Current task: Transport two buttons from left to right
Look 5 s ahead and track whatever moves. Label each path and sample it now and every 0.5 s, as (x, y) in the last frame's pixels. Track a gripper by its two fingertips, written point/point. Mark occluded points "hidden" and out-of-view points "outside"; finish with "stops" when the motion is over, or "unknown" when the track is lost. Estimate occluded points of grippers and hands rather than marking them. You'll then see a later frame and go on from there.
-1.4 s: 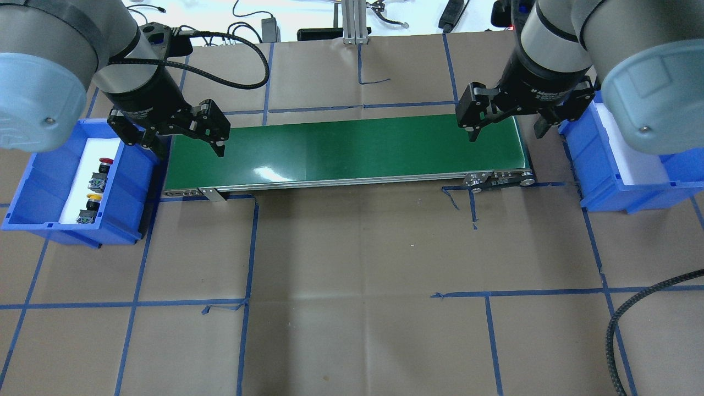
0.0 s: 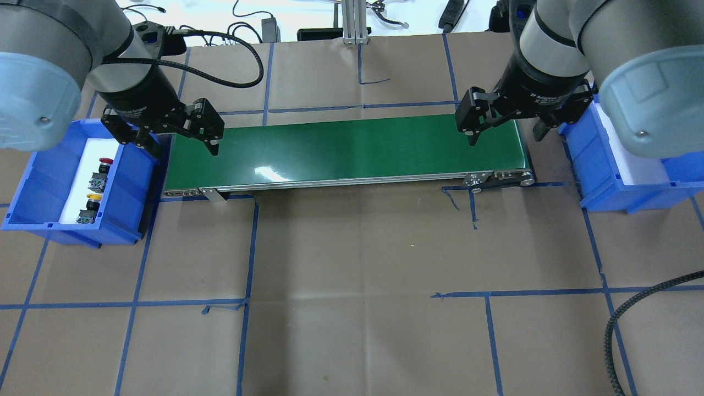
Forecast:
yellow-capped push button: (90, 209) (90, 209) (90, 209) (90, 209) (90, 209) (90, 209) (90, 209) (83, 204) (60, 185) (64, 158) (133, 146)
robot's left gripper: (161, 154)/(214, 151) (79, 153)/(128, 152) (5, 180)/(49, 177) (25, 186)/(65, 184) (54, 202)/(92, 201) (70, 213)/(106, 212) (76, 216)/(110, 216) (84, 214)/(101, 214) (55, 191)/(72, 190) (51, 152)/(69, 152) (132, 133)/(151, 130)

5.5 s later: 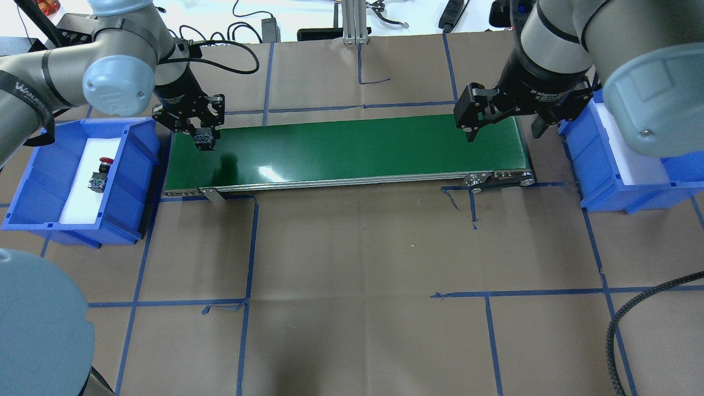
yellow-capped push button: (204, 133) (215, 146) (221, 152) (232, 151) (242, 150) (253, 148) (262, 147) (272, 146) (281, 146) (290, 145) (298, 145)
robot's left gripper: (198, 138)/(215, 135) (211, 150)/(228, 147) (211, 151)/(230, 148) (178, 123)/(220, 116) (135, 106)/(182, 100) (73, 118)/(118, 115) (39, 140)/(81, 139) (59, 152)/(98, 151) (72, 159)/(109, 158) (82, 166)/(118, 166) (89, 173)/(124, 172)

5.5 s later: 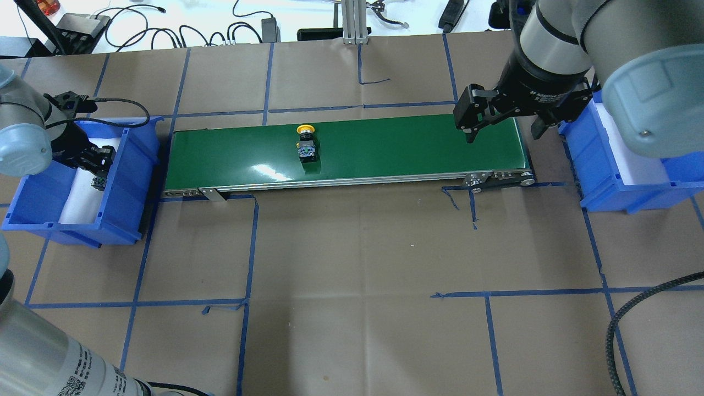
yellow-capped push button: (307, 144) (315, 143) (323, 143) (332, 142) (340, 142) (349, 141) (358, 141) (366, 140) (375, 139) (383, 139) (391, 138)
red-capped push button: (100, 176) (91, 160) (66, 140) (99, 129) (131, 134) (163, 143) (194, 152) (203, 153) (210, 154) (219, 154) (227, 153)
robot's left gripper: (98, 173)/(119, 173) (90, 160)/(105, 160) (61, 138)/(78, 138) (85, 126)/(102, 126) (160, 129)/(177, 126) (187, 148)/(204, 145) (191, 152)/(207, 149) (183, 150)/(208, 145) (159, 125)/(200, 117) (151, 108)/(200, 100) (168, 121)/(220, 115)
robot's right gripper: (471, 137)/(531, 134) (471, 137)/(531, 134) (471, 136)/(531, 133) (471, 136)/(532, 133) (471, 137)/(531, 134) (471, 136)/(531, 133) (471, 136)/(532, 133) (471, 138)/(531, 135) (471, 138)/(531, 135) (469, 138)/(529, 135) (460, 126)/(515, 124)

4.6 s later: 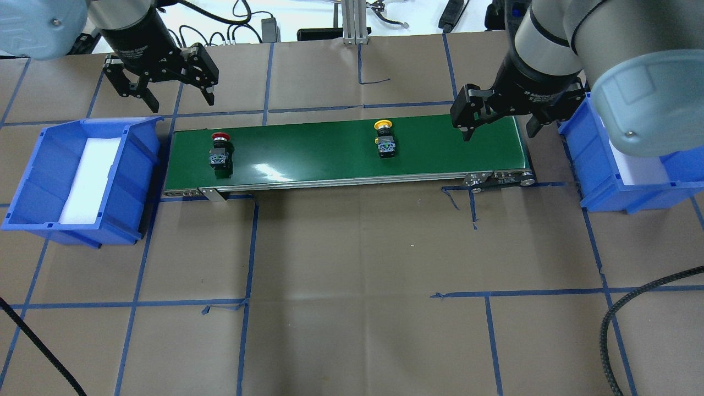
yellow-capped push button: (385, 139) (394, 138) (401, 137) (409, 137) (416, 137) (424, 136) (433, 136) (441, 136) (449, 135) (482, 116) (615, 115)
red-capped push button: (221, 154) (229, 153) (236, 153) (244, 152) (251, 152) (259, 151) (267, 151) (275, 151) (285, 150) (293, 148) (301, 148)
robot's left gripper: (159, 109)/(209, 102) (165, 129)/(218, 124) (158, 144)/(211, 140) stops
robot's right gripper: (468, 135)/(526, 132) (457, 124)/(510, 121) (450, 121)/(500, 118) (443, 124)/(489, 122) (436, 119)/(479, 117) (433, 117)/(474, 115) (430, 130)/(470, 128) (429, 140)/(466, 139) (440, 143)/(458, 142) (473, 121)/(493, 121) (599, 116)/(622, 116)

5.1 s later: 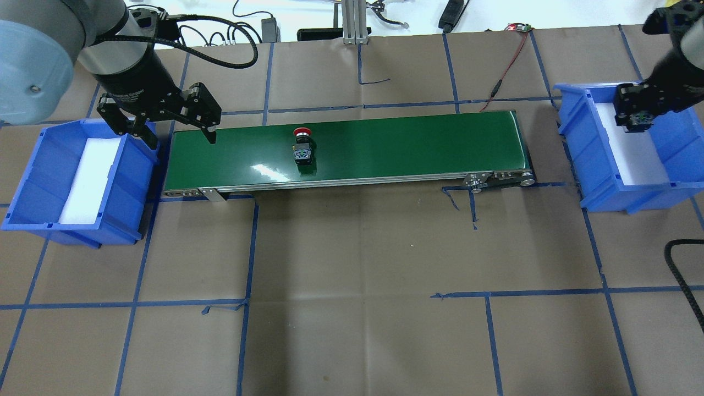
yellow-capped push button: (636, 114) (654, 137) (642, 157) (630, 167) stops
red-capped push button: (303, 147) (312, 146) (321, 145) (330, 145) (339, 144) (348, 143) (358, 143) (367, 142) (377, 142) (386, 141) (396, 140)
robot's right gripper: (616, 119)/(638, 119) (644, 144)/(664, 142) (631, 166)/(649, 165) (620, 179)/(637, 178) (618, 167)/(656, 163) (627, 145)/(672, 140) (622, 103)/(673, 101) (544, 89)/(599, 86) (487, 102)/(542, 98) (468, 108)/(522, 105) (454, 111)/(505, 111)

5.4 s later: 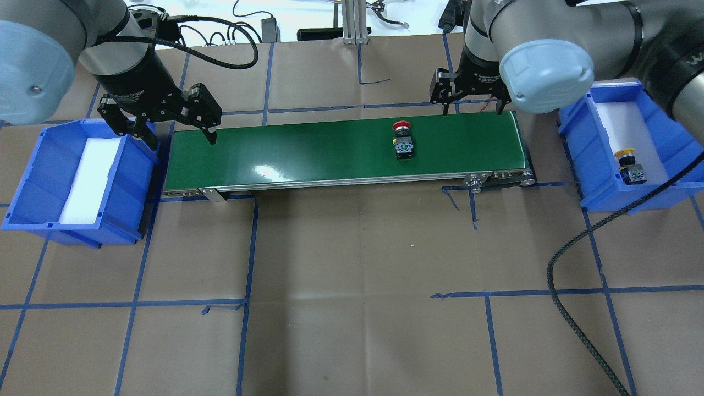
red-capped push button: (403, 140) (413, 139) (423, 139) (433, 139) (442, 136) (459, 125) (561, 78) (651, 76) (641, 99) (630, 112) (624, 120)
robot's right gripper: (448, 111)/(497, 110) (432, 110)/(476, 111) (420, 116)/(461, 117) (415, 130)/(455, 131) (425, 144)/(452, 144) (448, 132)/(466, 132) (544, 84)/(566, 83) (634, 83)/(655, 80) (629, 104)/(648, 102) (620, 120)/(638, 118) (612, 129)/(629, 127)

